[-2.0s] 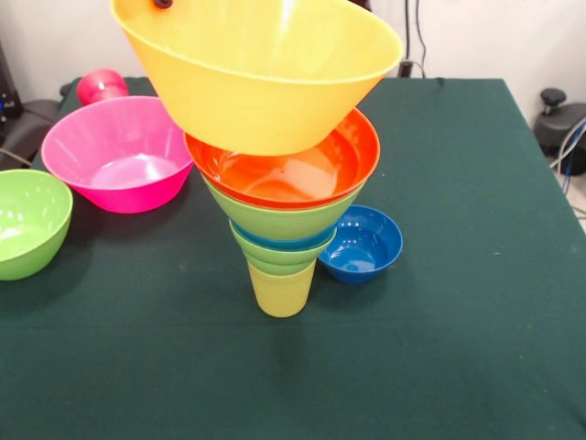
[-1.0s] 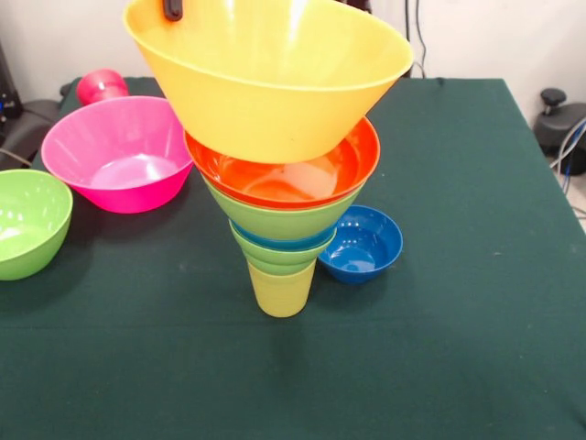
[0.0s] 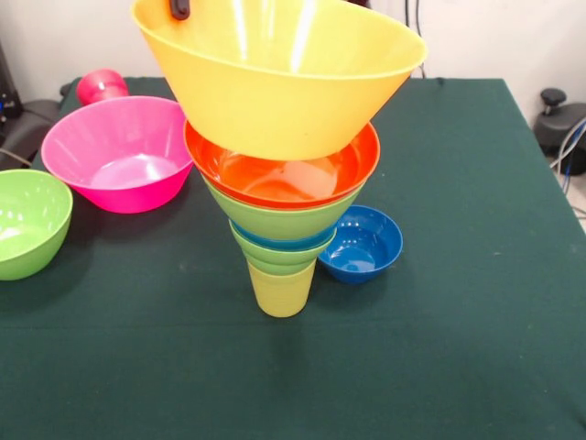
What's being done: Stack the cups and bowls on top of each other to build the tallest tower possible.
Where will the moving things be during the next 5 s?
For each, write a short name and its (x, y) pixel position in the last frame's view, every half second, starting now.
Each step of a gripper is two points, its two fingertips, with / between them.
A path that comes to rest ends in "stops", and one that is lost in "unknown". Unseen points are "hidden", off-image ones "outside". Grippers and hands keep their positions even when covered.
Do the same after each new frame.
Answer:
large yellow bowl: (278, 72) (294, 74) (299, 72) (296, 82) (297, 84) (298, 84) (293, 86) (285, 92) (281, 99) (284, 104) (292, 109)
black robot gripper: (175, 20)/(181, 17) (187, 23)/(193, 20) (190, 21)/(197, 18) (190, 33)/(196, 30) (192, 37)/(199, 34) (193, 38)/(200, 36) (190, 40)/(197, 38) (185, 48)/(191, 45) (182, 57)/(189, 54) (184, 63)/(191, 60) (192, 68)/(199, 65)

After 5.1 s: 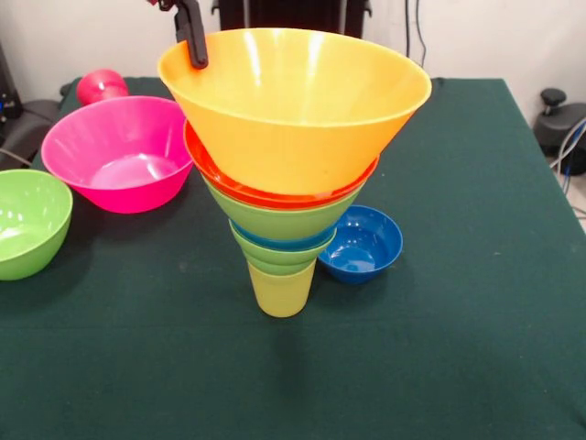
large yellow bowl: (294, 110) (293, 115) (289, 116) (289, 116) (280, 113) (271, 111) (273, 111) (274, 110) (277, 109) (283, 111) (288, 122)
black robot gripper: (194, 69)/(201, 66) (195, 75)/(201, 72) (190, 77)/(197, 74) (191, 76)/(197, 74) (183, 72)/(189, 70) (175, 71)/(181, 68) (176, 70)/(183, 68) (178, 70)/(185, 67) (182, 69)/(188, 67) (182, 69)/(193, 63) (175, 73)/(203, 57)

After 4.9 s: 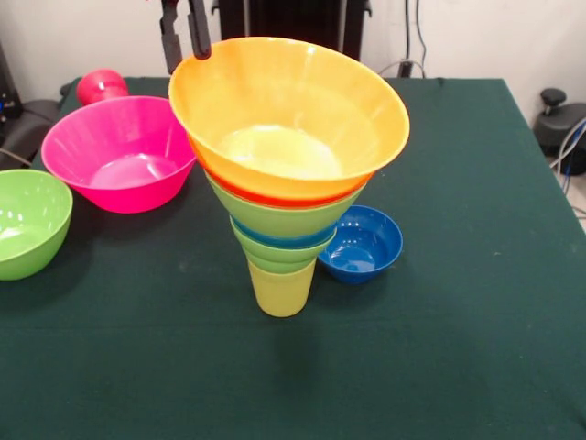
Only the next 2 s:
black robot gripper: (176, 73)/(203, 57) (174, 73)/(202, 56) (161, 58)/(186, 37) outside outside

